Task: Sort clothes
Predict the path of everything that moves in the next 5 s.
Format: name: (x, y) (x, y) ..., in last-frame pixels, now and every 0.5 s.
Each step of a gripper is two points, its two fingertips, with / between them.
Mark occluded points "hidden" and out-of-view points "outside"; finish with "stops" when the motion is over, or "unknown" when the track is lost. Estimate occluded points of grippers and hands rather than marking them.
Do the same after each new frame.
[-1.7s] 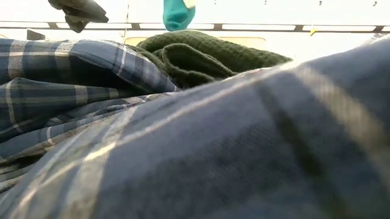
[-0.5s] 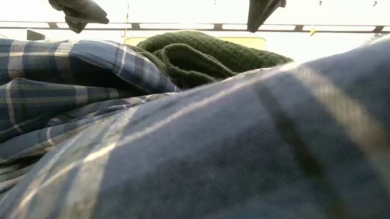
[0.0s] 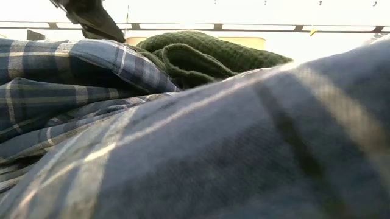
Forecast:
olive green garment: (202, 63) (202, 62) (203, 60) (206, 51) (207, 40) (192, 52) (188, 56) (188, 56) (188, 57) (187, 55) (185, 45)
peach plastic basket: (195, 68) (200, 68) (210, 67) (214, 67) hidden (214, 67) stops
robot's left gripper: (125, 41)/(123, 36) (142, 55)/(140, 50) (161, 42)/(161, 42) outside outside outside outside outside outside (160, 33)/(158, 26) outside
robot's right gripper: outside outside outside outside outside (328, 47)/(330, 48) (332, 64)/(332, 64) stops

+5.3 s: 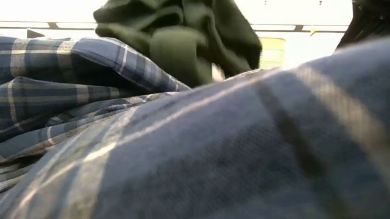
olive green garment: (183, 34) (186, 12) (195, 21) (195, 61) (198, 71) stops
robot's left gripper: outside outside outside (198, 28)/(198, 28) (198, 55)/(199, 53) (185, 30)/(187, 24) outside (108, 1)/outside outside outside outside
robot's right gripper: (330, 66)/(330, 66) (314, 66)/(315, 67) (308, 72)/(308, 72) (310, 82)/(310, 82) (309, 82)/(310, 82) (316, 83)/(316, 83) (318, 59)/(318, 59) (334, 54)/(334, 55) (385, 46)/(385, 52) outside outside

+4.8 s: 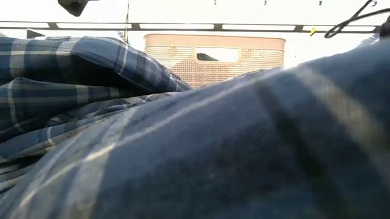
red garment: hidden hidden hidden (177, 13) (197, 44) (211, 70) (212, 83) stops
robot's left gripper: outside outside (112, 8)/outside (99, 28)/(88, 18) (91, 37)/(80, 28) (91, 37)/(80, 28) (91, 37)/(80, 28) (91, 37)/(80, 27) (92, 33)/(81, 23) (94, 28)/(82, 17) (92, 25)/(81, 13)
robot's right gripper: outside (331, 90)/(331, 90) outside outside (202, 4)/(202, 4) (209, 66)/(212, 68) (214, 49)/(218, 52) (266, 12)/(269, 17) (375, 10)/(380, 14) outside outside

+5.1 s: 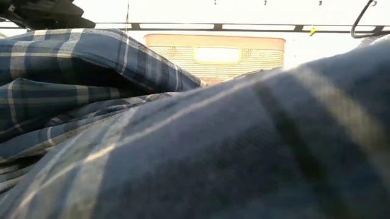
peach plastic basket: (214, 67) (214, 67) (214, 67) (214, 67) (214, 67) (214, 67) (214, 67) (214, 67) (213, 67) (208, 67) (203, 67)
light pink garment: hidden hidden hidden hidden (239, 27) (219, 56) (219, 56) (219, 56) (217, 56) (210, 56) (203, 55)
robot's right gripper: outside outside outside outside outside outside (224, 17)/(226, 18) (249, 1)/(253, 6) (262, 51)/(263, 52) (240, 68)/(240, 69) (245, 44)/(245, 44)

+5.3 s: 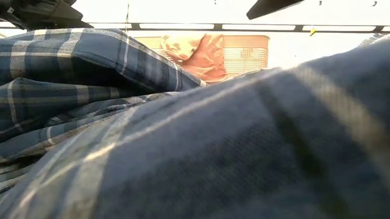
light pink garment: (199, 55) (199, 55) (199, 55) (200, 55) (200, 55) (200, 55) (200, 55) (200, 55) (200, 54) (201, 50) (207, 46)
robot's left gripper: (92, 28)/(80, 17) (93, 25)/(82, 13) (96, 27)/(85, 16) (96, 27)/(85, 16) (97, 23)/(86, 12) (97, 23)/(86, 11) (97, 22)/(86, 11) (94, 19)/(83, 7) stops
robot's right gripper: (246, 18)/(246, 18) (235, 35)/(235, 35) (231, 46)/(231, 46) (230, 67)/(229, 67) (200, 25)/(200, 25) (199, 8)/(199, 8) (203, 4)/(203, 4) (191, 10)/(192, 12) (187, 35)/(189, 37) (192, 30)/(192, 31) (199, 14)/(199, 14)

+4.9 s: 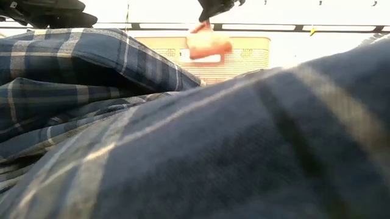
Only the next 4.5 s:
light pink garment: (208, 44) (206, 57) (204, 71) stops
robot's left gripper: (94, 19)/(82, 7) (94, 22)/(82, 11) (94, 19)/(82, 8) (102, 10)/outside (99, 56)/(101, 54) (105, 86)/(107, 85) (103, 103)/(105, 102) (96, 108)/(104, 108) (90, 138)/(98, 138) (106, 133)/(107, 133)
robot's right gripper: (200, 19)/(200, 19) (191, 31)/(192, 31) (200, 46)/(204, 49) (221, 33)/(225, 37) outside/(256, 5) outside/(274, 0) (302, 22)/(307, 30) (302, 28)/(308, 35) stops

